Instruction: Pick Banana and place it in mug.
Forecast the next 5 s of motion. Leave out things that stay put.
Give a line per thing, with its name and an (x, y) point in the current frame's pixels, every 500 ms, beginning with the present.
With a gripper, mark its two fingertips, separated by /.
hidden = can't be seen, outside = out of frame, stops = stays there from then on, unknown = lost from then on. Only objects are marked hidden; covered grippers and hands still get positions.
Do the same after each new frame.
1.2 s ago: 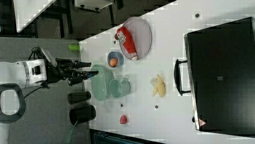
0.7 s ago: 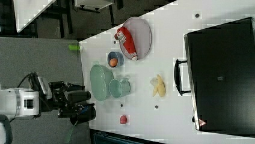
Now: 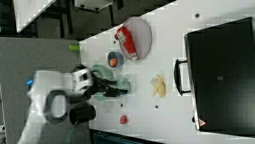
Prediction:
yellow peeled toy banana: (159, 86) (159, 86) (158, 86) (158, 87) (157, 88) (145, 92) (121, 94) (105, 100) (101, 105) (108, 103) (115, 101)
black robot gripper: (116, 83)/(127, 91) (134, 82)/(142, 87) (149, 81)/(153, 83) (153, 82)/(157, 83) (157, 83)/(161, 84) (146, 85)/(149, 87) (122, 87)/(125, 88) (107, 92)/(110, 93) (103, 98)/(105, 100) (108, 98)/(111, 99) (114, 97)/(117, 97)

